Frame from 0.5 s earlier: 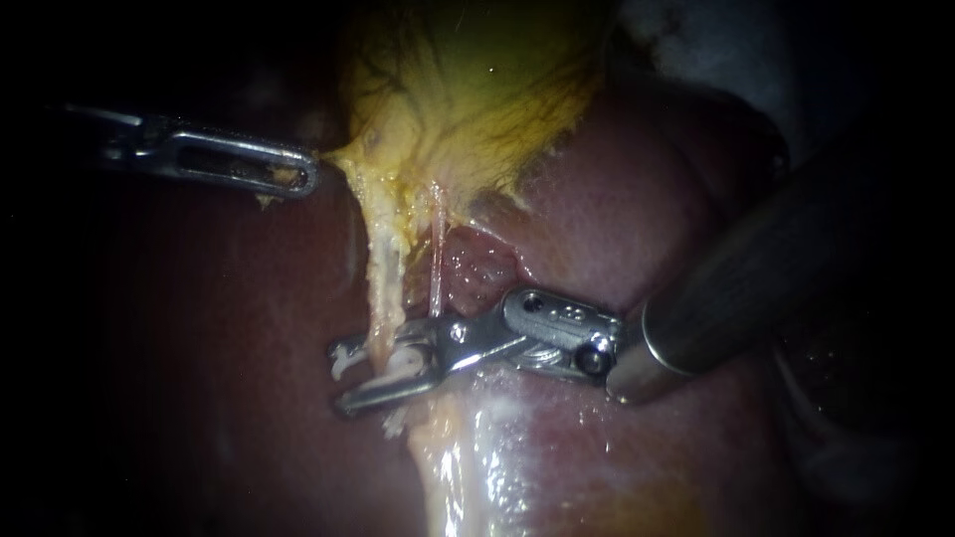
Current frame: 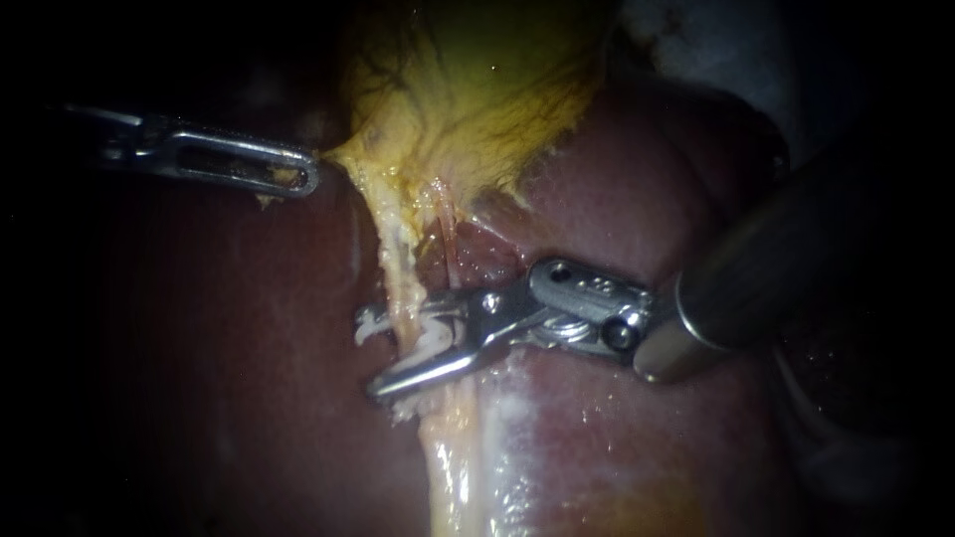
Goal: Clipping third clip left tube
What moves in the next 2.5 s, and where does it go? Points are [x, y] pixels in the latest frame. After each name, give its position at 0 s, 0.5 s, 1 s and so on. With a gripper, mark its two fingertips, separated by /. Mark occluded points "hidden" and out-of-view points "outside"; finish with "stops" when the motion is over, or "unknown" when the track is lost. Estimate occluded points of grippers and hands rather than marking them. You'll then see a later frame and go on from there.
white surgical clip: [412, 337] [431, 301] [398, 300] [371, 296] [362, 301] [357, 309]
pale yellow duct: [419, 355] [439, 352] [421, 352] [411, 352] stops
right gripper: [369, 392]/[358, 318] [394, 345]/[384, 277] [358, 339]/[351, 288] [326, 324]/[323, 286] [315, 321]/[313, 294] [310, 325]/[309, 306]

